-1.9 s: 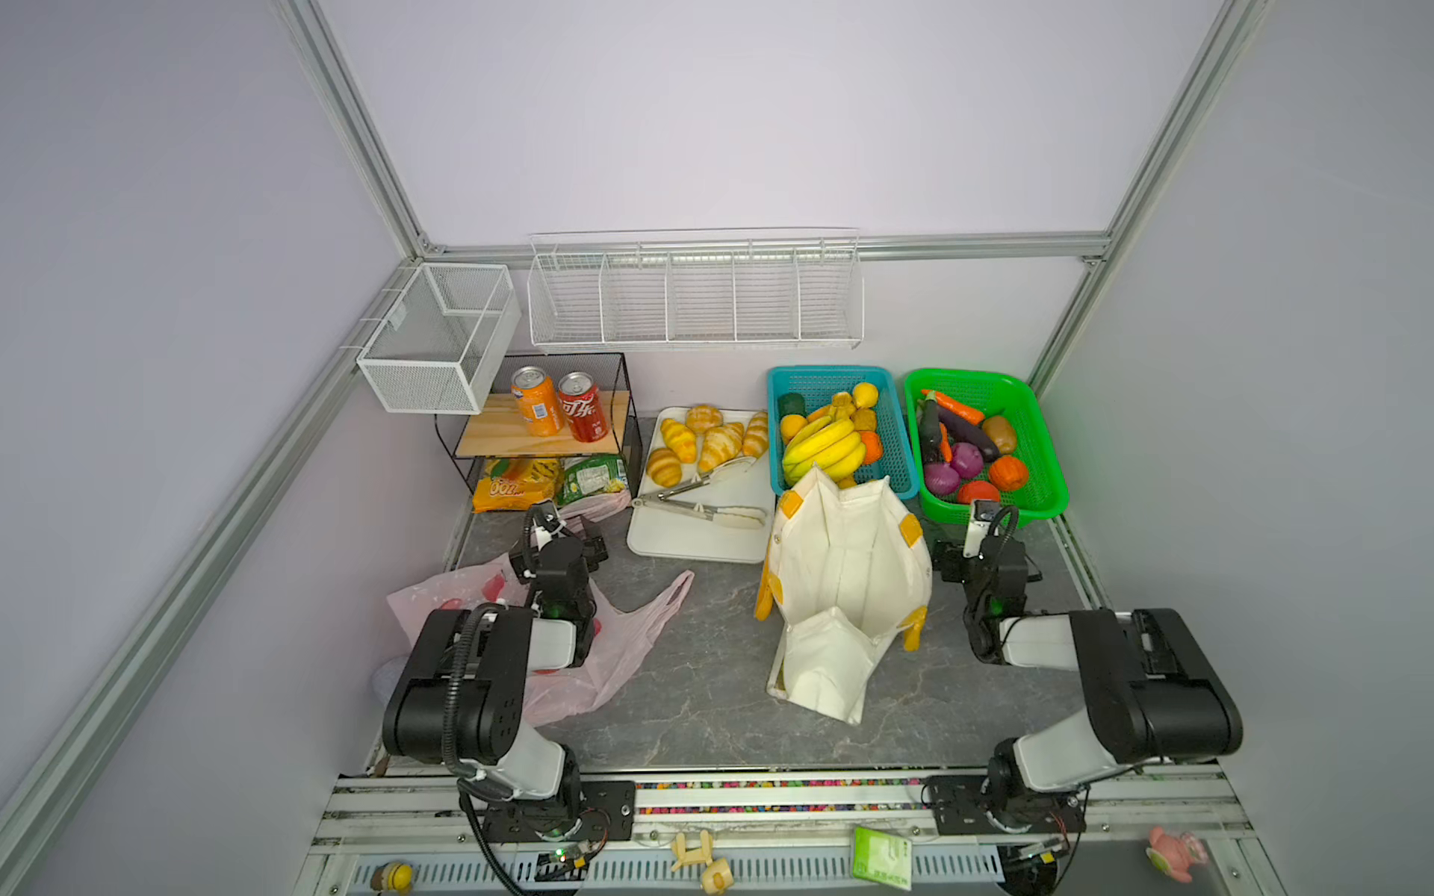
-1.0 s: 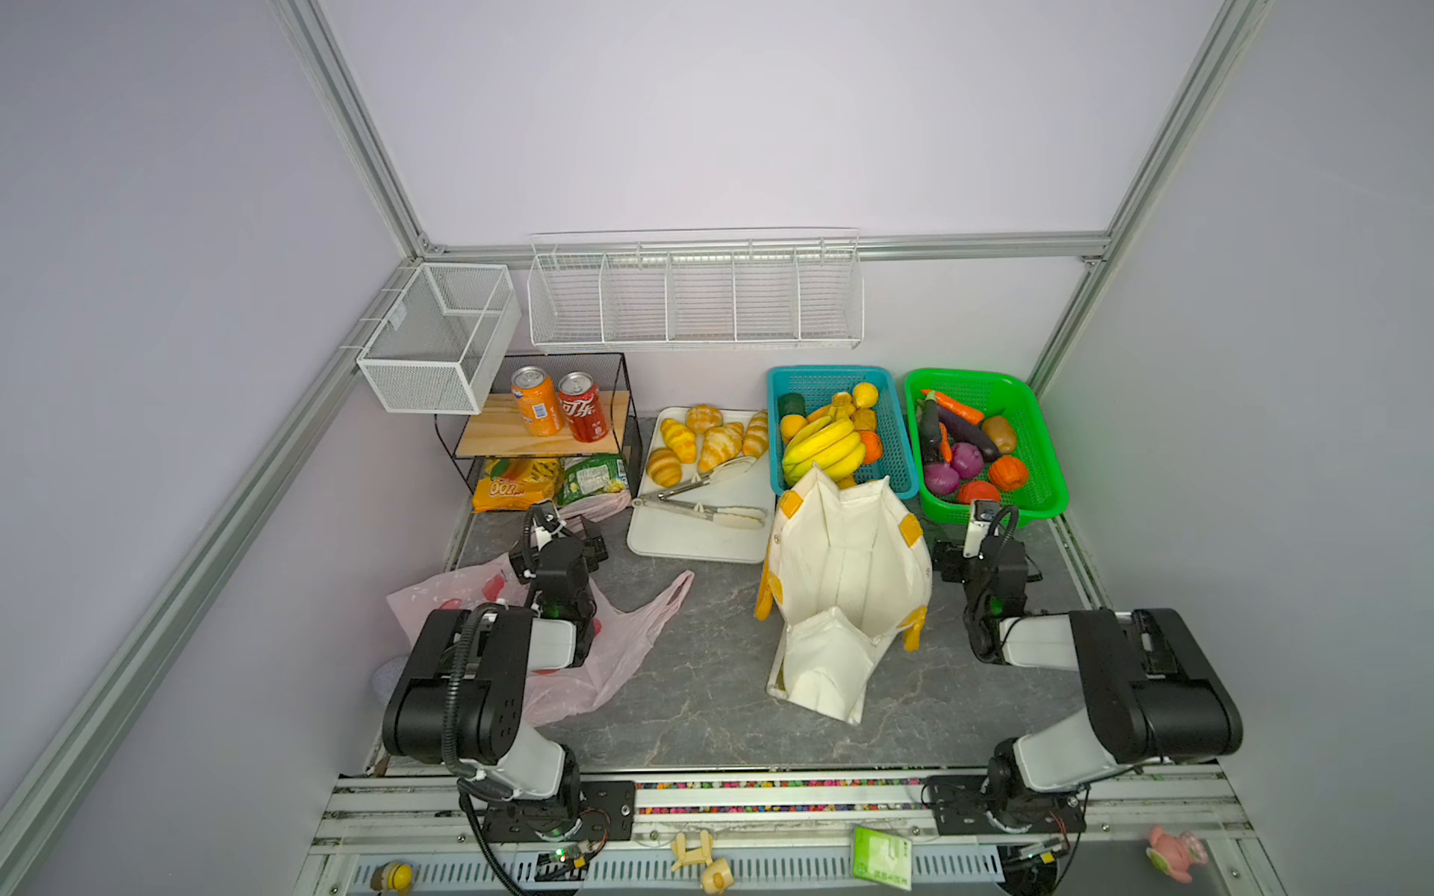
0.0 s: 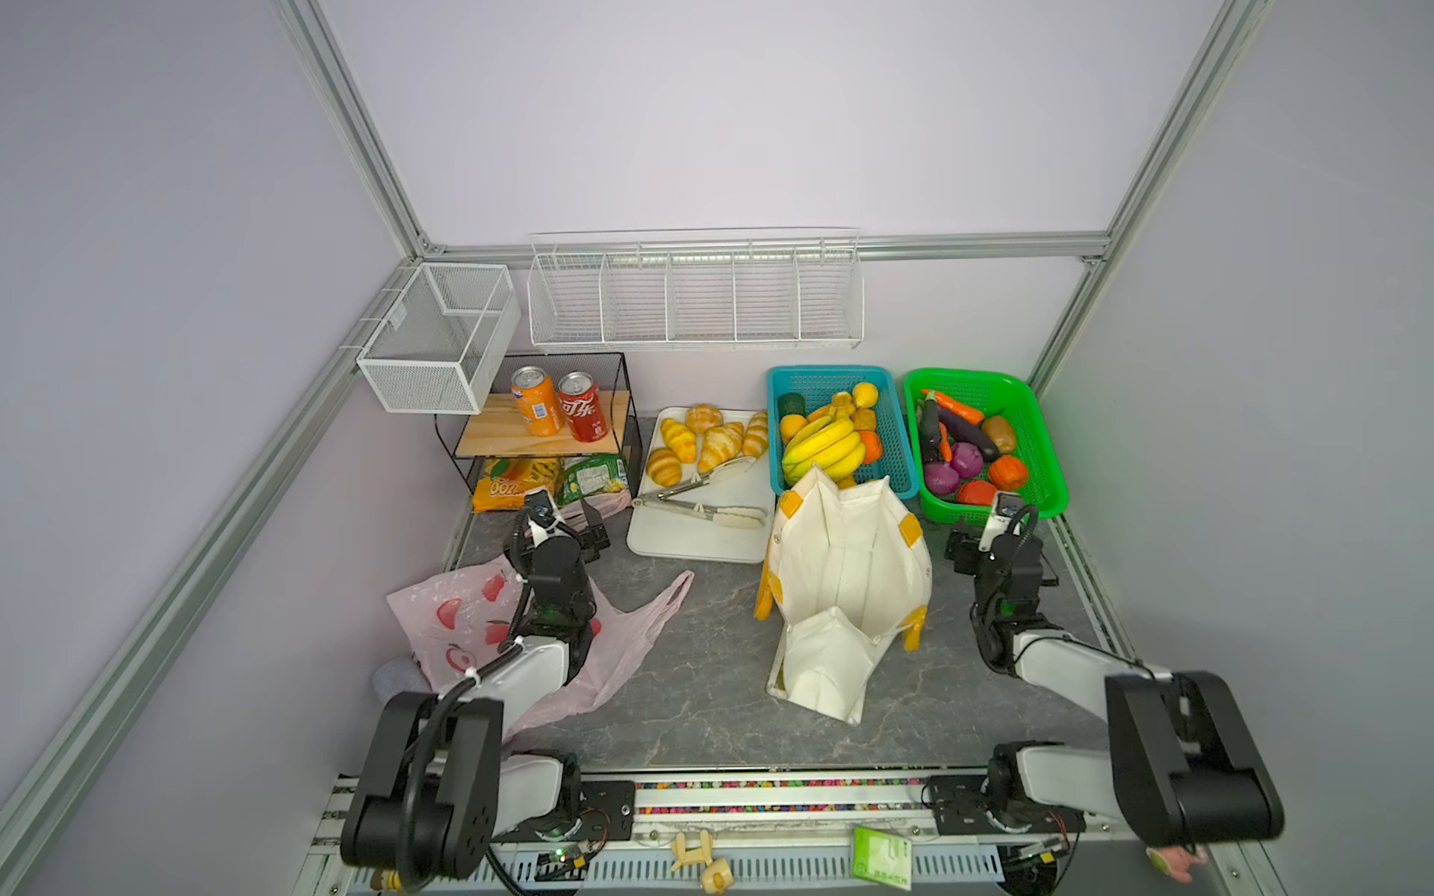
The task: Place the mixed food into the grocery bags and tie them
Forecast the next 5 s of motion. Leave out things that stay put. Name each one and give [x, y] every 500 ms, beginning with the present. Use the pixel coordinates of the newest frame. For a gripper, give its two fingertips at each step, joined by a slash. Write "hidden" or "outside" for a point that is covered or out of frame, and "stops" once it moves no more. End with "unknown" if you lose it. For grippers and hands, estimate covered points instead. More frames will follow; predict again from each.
left gripper: [515, 524]/[589, 504] [630, 525]/[676, 520] [745, 526]/[763, 536] [787, 532]/[790, 542] [762, 533]/[763, 542] [759, 541]/[759, 550] [758, 542]/[758, 551] [745, 512]/[734, 544] [598, 414]/[626, 433] [565, 394]/[603, 400] [567, 396]/[605, 394]
right gripper: [954, 538]/[1044, 558] [930, 538]/[984, 559] [906, 538]/[925, 560] [904, 538]/[907, 550] [916, 528]/[919, 540] [902, 526]/[904, 538] stops

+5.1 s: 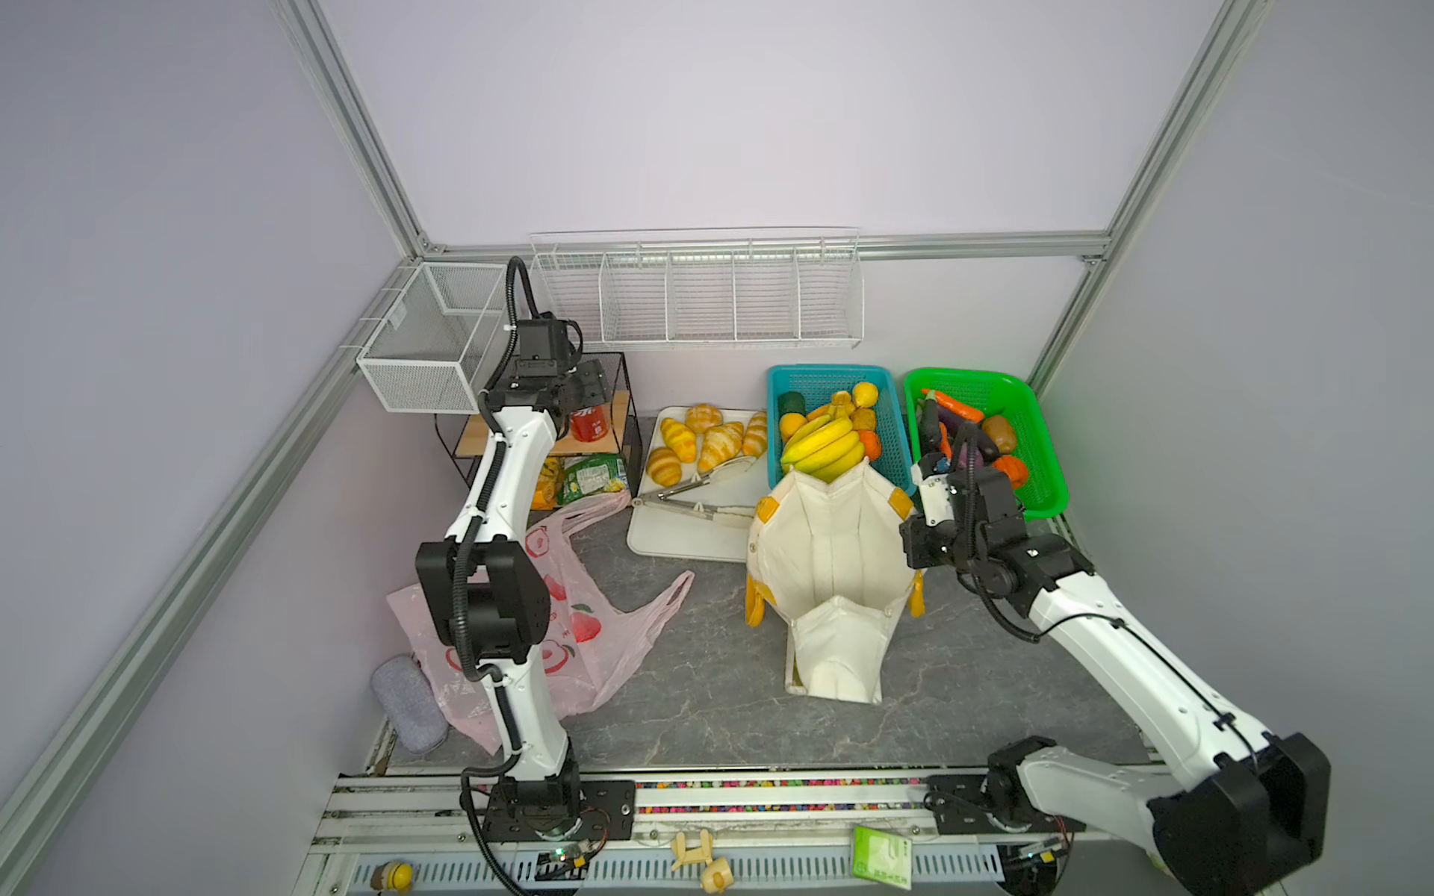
red cola can: [585, 408] [586, 415] [634, 448] [751, 503] [852, 553] [852, 558] [856, 548] stops
left gripper: [567, 396]/[605, 394] [568, 404]/[607, 401] [623, 434]/[653, 439] [756, 484]/[762, 505] [872, 531]/[856, 564] [872, 543]/[854, 573] [877, 532]/[858, 562] [892, 517]/[868, 552] [808, 483]/[798, 517] [622, 430]/[648, 448] [550, 411]/[592, 417]

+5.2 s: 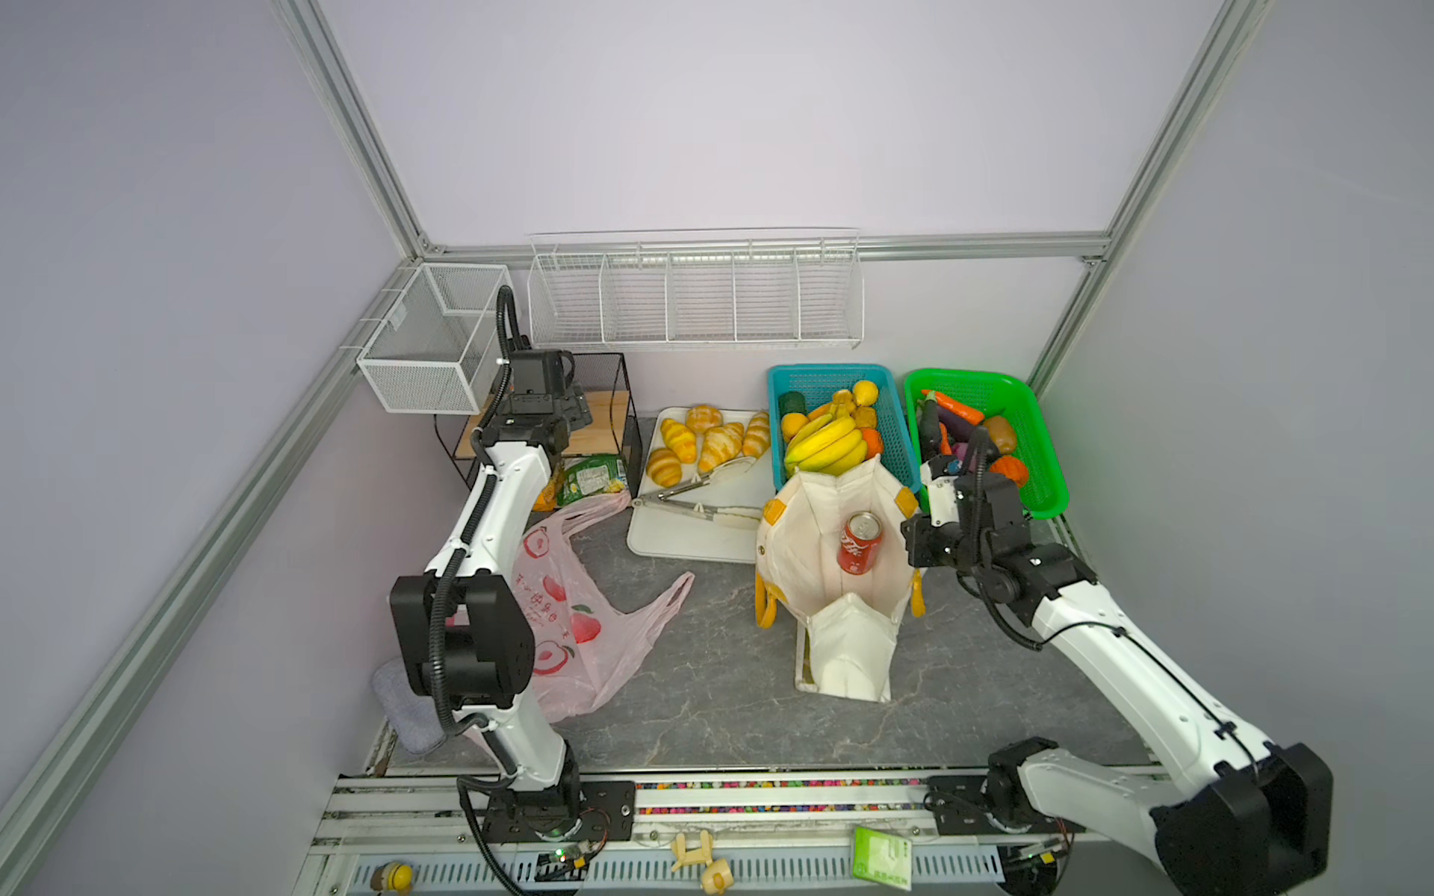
orange soda can: hidden hidden hidden hidden [549, 417] hidden [842, 560] hidden hidden hidden [843, 562]
left gripper: [544, 410]/[589, 412] [533, 403]/[582, 403] [525, 398]/[571, 396] [525, 402]/[568, 399] [571, 424]/[610, 425] [709, 475]/[726, 490] [859, 550]/[839, 582] [866, 567]/[841, 594] [857, 557]/[835, 584] [862, 551]/[841, 578] [861, 544]/[843, 570]

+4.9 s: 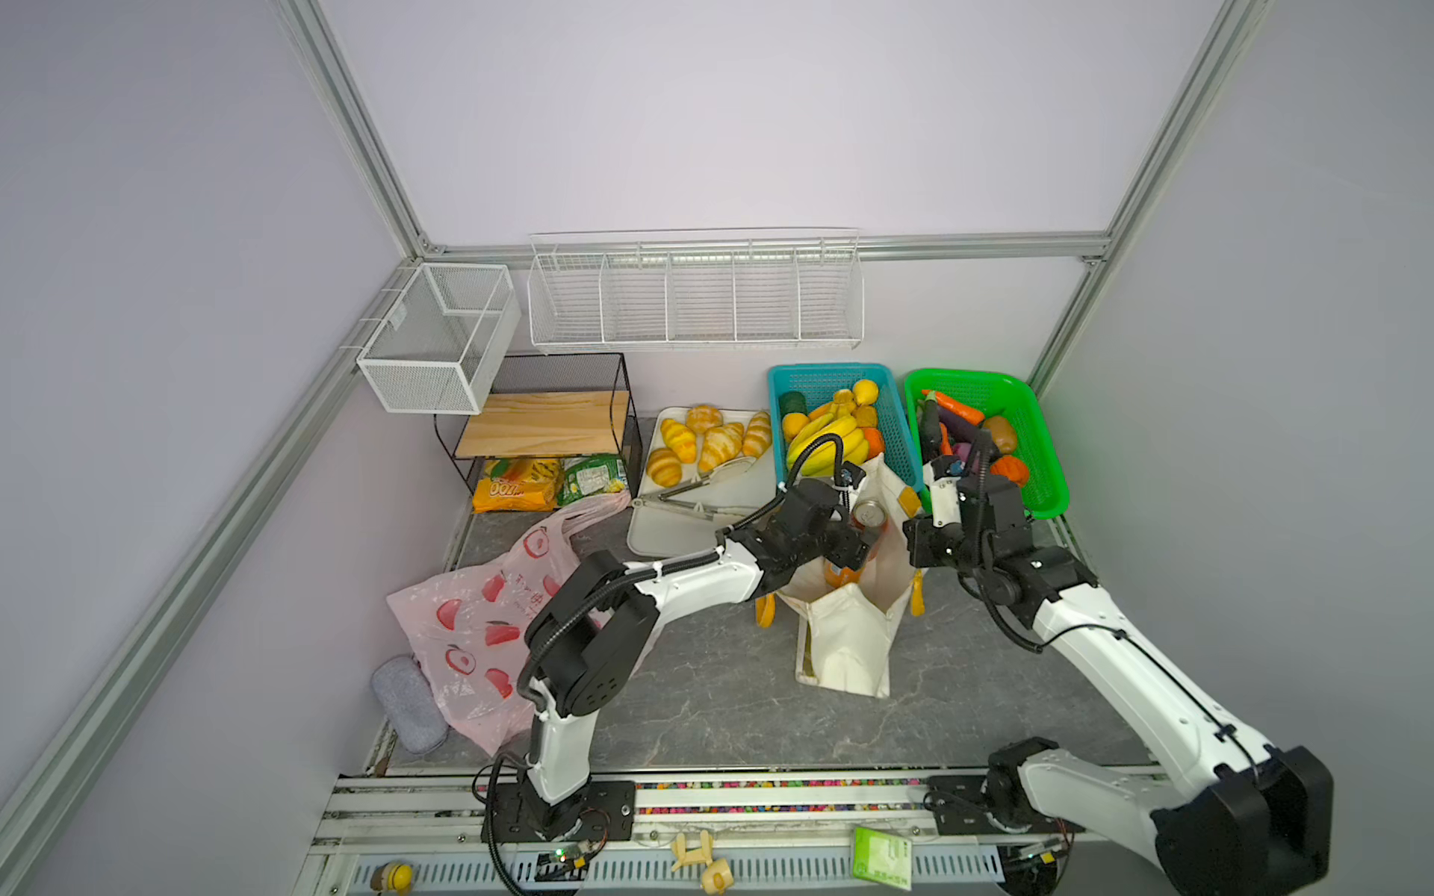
cream tote bag with yellow handles: [845, 576] [844, 575] [843, 574] [838, 574] [831, 577] [880, 583] [943, 588] [974, 590] [984, 593] stops
red cola can: [865, 531] [864, 532] [863, 532] [857, 534] [841, 538] [875, 541] [936, 545] [963, 547] [973, 548] [977, 549] hidden
orange soda can: [842, 562] [844, 562] [846, 562] [841, 563] [824, 568] [861, 572] [920, 573] [948, 574] [959, 575] [964, 576] hidden
left gripper: [865, 544]/[847, 571] [833, 542]/[821, 563] [801, 540]/[794, 555] [772, 536]/[769, 547] [769, 534]/[766, 545] [826, 545]/[822, 556] [893, 547]/[887, 559] [923, 545]/[913, 561] [926, 538]/[911, 562] [784, 527]/[777, 559] [635, 551]/[617, 575]
right gripper: [905, 529]/[907, 540] [906, 529]/[908, 541] [907, 530]/[909, 541] [904, 533]/[906, 544] [898, 540]/[901, 551] [946, 540]/[948, 551] [1007, 541]/[1006, 552] [1039, 531]/[1030, 550] [1049, 513]/[1034, 544] [987, 493]/[983, 536] [846, 517]/[868, 560]

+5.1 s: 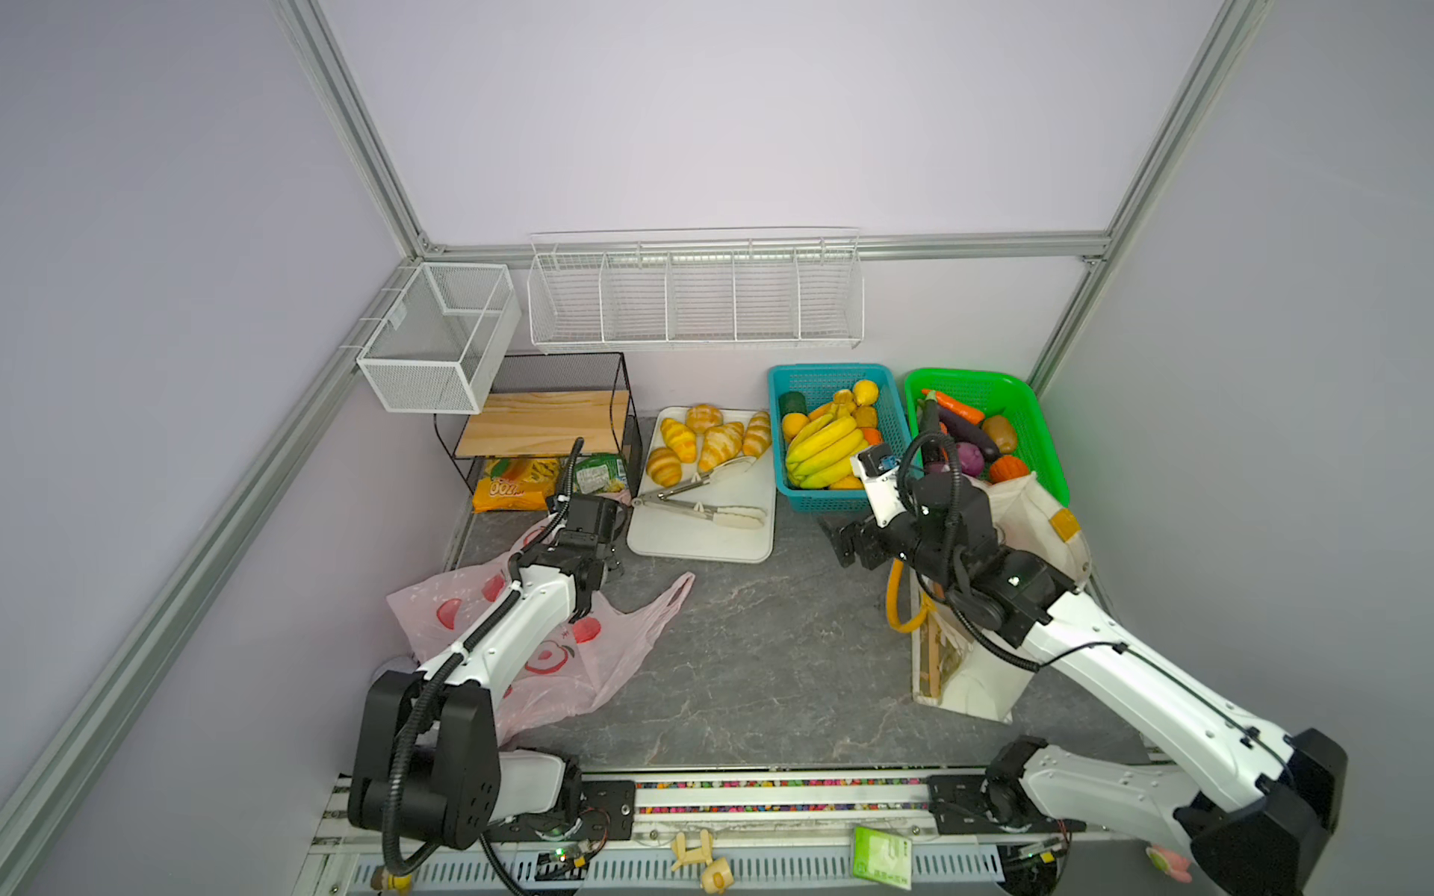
pink plastic bag: [533, 627] [540, 630] [553, 634] [652, 614] [719, 577] [742, 553] [759, 553] [766, 561] [766, 567] [770, 573] [788, 580]
left gripper: [605, 556]/[585, 578] [597, 581]/[577, 609] [592, 591]/[576, 607] [666, 546]/[661, 556] [716, 518]/[712, 527] [732, 504]/[727, 512] [742, 496]/[737, 503] [745, 502]/[741, 509] [718, 513]/[714, 522] [712, 526]/[706, 542] [779, 544]/[766, 579]
right gripper: [818, 522]/[845, 564] [797, 532]/[823, 574] [800, 529]/[825, 571] [831, 506]/[854, 548] [859, 479]/[881, 525] [846, 505]/[869, 550] [816, 540]/[846, 581] [811, 539]/[842, 582] [835, 534]/[850, 567] [846, 526]/[852, 556] [814, 506]/[836, 556]

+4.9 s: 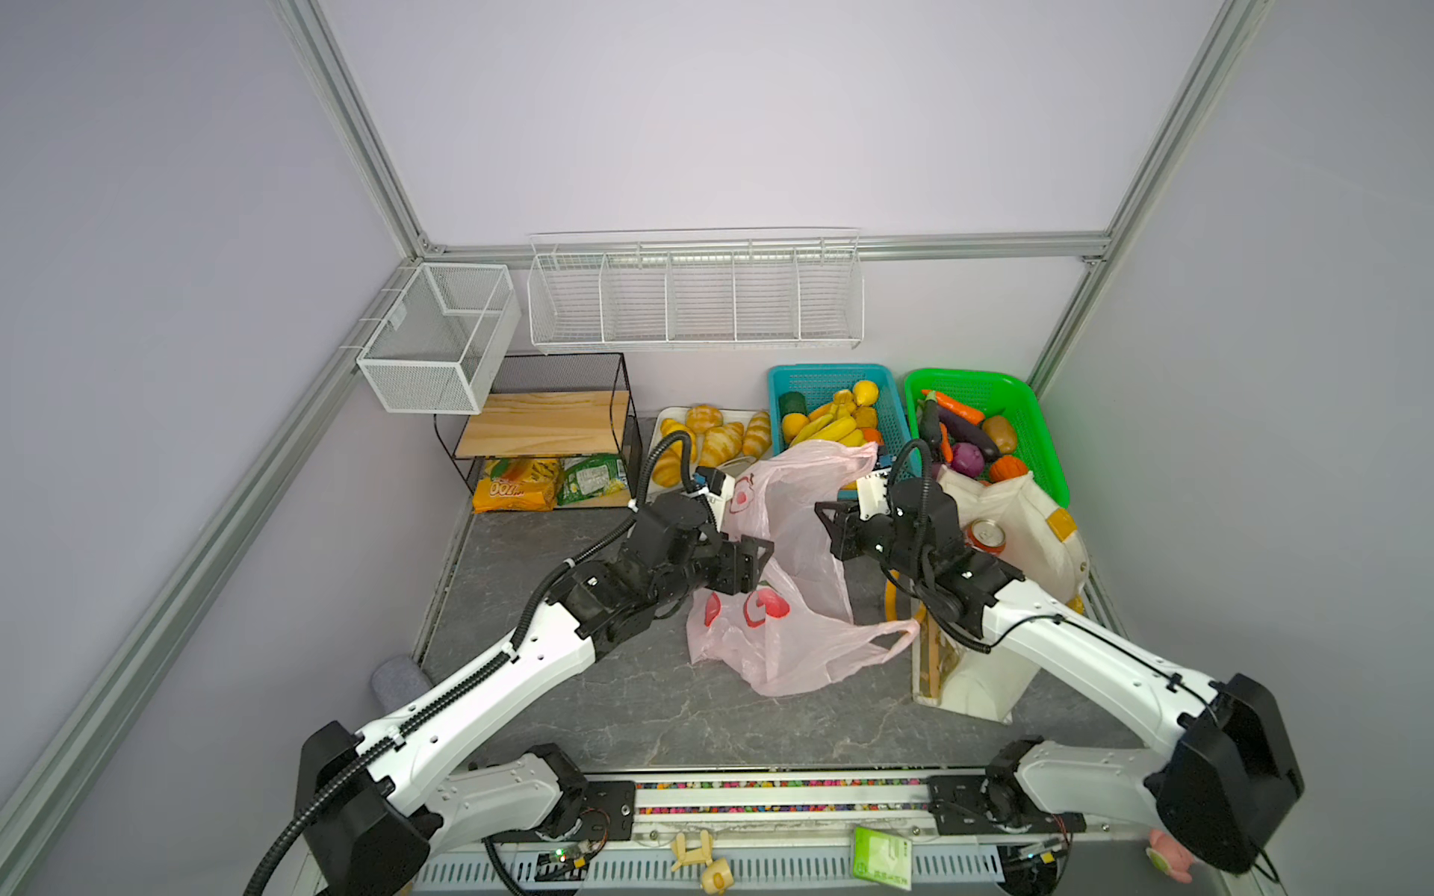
pink plastic bag: [784, 578] [802, 587] [791, 576] [765, 571] [744, 575] [715, 567] [721, 556] stops
left gripper: [773, 544]/[760, 578] [804, 544]/[791, 582] [772, 541]/[765, 578] [710, 533]/[708, 557] [694, 525]/[691, 533] [681, 517]/[677, 526] stops
right gripper: [816, 506]/[838, 556] [809, 506]/[829, 558] [827, 513]/[841, 555] [841, 522]/[855, 554] [822, 516]/[850, 556] [820, 517]/[852, 556] [928, 419]/[934, 457] [842, 421]/[849, 455] [834, 416]/[838, 447] [825, 411]/[827, 439] [847, 412]/[845, 441]

